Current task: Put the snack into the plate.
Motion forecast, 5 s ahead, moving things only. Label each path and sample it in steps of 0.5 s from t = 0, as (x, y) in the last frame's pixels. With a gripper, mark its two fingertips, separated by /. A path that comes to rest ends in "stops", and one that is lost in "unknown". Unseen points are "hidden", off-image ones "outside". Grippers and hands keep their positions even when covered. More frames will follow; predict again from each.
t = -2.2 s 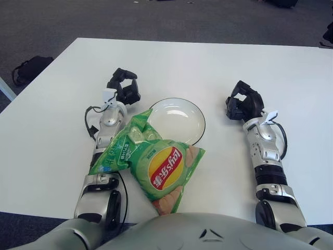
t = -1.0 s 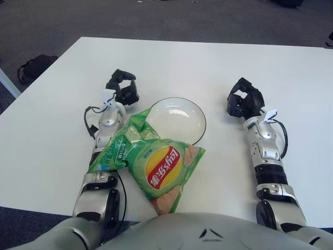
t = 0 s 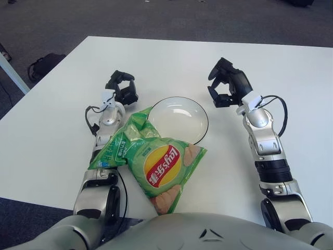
green Lay's chips bag: (152, 158) (152, 158) (154, 158) (156, 158) (158, 158) (159, 158) stops
left gripper: (132, 81)/(134, 79) (132, 80)/(135, 78) (133, 80)/(135, 77) (135, 79)/(136, 77) (139, 77)/(139, 74) (144, 77)/(143, 73) (145, 78)/(144, 73) stops
right gripper: (209, 87)/(209, 79) (189, 98)/(190, 84) (187, 107)/(175, 87) (184, 116)/(161, 89) (184, 120)/(150, 95) (186, 120)/(139, 99) (186, 120)/(133, 100) (187, 120)/(133, 100) (188, 120)/(133, 100) (189, 120)/(134, 100) (190, 121)/(134, 100)

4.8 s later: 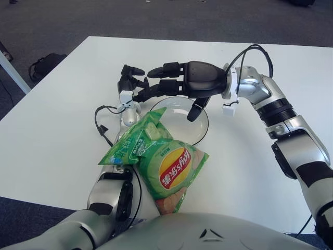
left gripper: (146, 78)/(145, 73) (146, 77)/(145, 74) (145, 76)/(144, 74) (144, 75)/(144, 73) (143, 74)/(143, 72) (139, 73)/(138, 71) (133, 73)/(133, 71) (131, 73)/(130, 71) (133, 72)/(132, 71) (135, 72)/(134, 70) (136, 72)/(136, 71)
right gripper: (189, 120)/(134, 100) (190, 117)/(139, 92) (189, 109)/(151, 72) (189, 106)/(156, 64) (189, 105)/(155, 63) (187, 109)/(151, 68) (186, 115)/(147, 79) (187, 121)/(145, 90) (190, 126)/(147, 101) (189, 132)/(150, 109) (185, 136)/(149, 115)

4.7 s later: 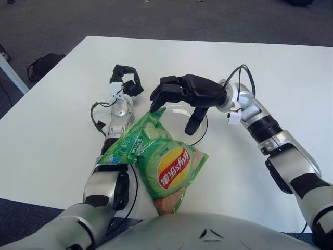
right gripper: (188, 134)/(151, 111) (182, 137)/(147, 117) (177, 141)/(144, 122) (171, 144)/(140, 128) (165, 141)/(139, 123) (162, 135)/(145, 118) (162, 127)/(151, 113) (164, 122)/(154, 108) (166, 117)/(157, 103) (167, 118)/(154, 101) (166, 125)/(144, 103)

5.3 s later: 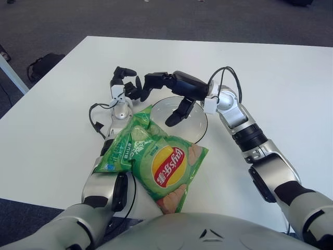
green Lay's chips bag: (155, 159) (158, 160) (159, 160) (160, 161) (161, 160) (165, 158) (180, 157) (187, 158) (194, 158) (199, 159) (199, 159)
right gripper: (167, 125)/(142, 101) (183, 134)/(129, 119) (194, 141)/(127, 134) (196, 141)/(127, 137) (194, 139)/(132, 139) (185, 140)/(144, 130) (187, 135)/(166, 124) (198, 127)/(181, 117) (209, 118)/(195, 110) (218, 112)/(206, 104) (214, 113)/(202, 105)

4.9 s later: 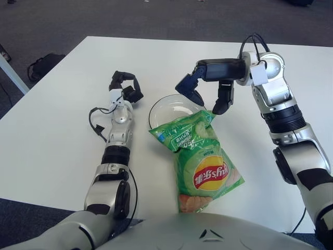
left gripper: (135, 79)/(135, 77) (133, 78)/(133, 76) (133, 78)/(133, 76) (132, 77)/(132, 75) (132, 76)/(132, 73) stops
right gripper: (214, 113)/(202, 105) (211, 113)/(200, 106) (209, 114)/(198, 106) (208, 113)/(196, 105) (206, 113)/(195, 105) (204, 112)/(193, 104) stops

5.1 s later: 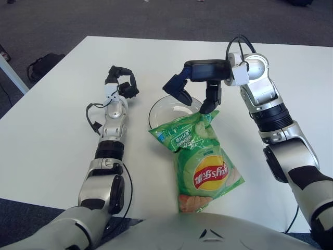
green Lay's chips bag: (199, 159) (199, 159) (198, 159) (199, 159) (199, 159) (198, 159) (199, 160) (198, 164) (197, 166) (198, 167) (199, 168)
left gripper: (131, 73)/(131, 72) (134, 70)/(136, 67) (138, 70)/(144, 68) (137, 73)/(141, 68) (135, 72)/(137, 68) (132, 70)/(134, 67) (129, 69)/(130, 66) (126, 69)/(126, 67) stops
right gripper: (201, 113)/(190, 105) (188, 73)/(161, 58) (201, 56)/(183, 39) (194, 75)/(173, 58) (196, 93)/(171, 79) (199, 102)/(171, 87) (203, 113)/(170, 96) (213, 130)/(171, 118) (219, 134)/(174, 120) (221, 133)/(181, 120) (221, 128)/(190, 118)

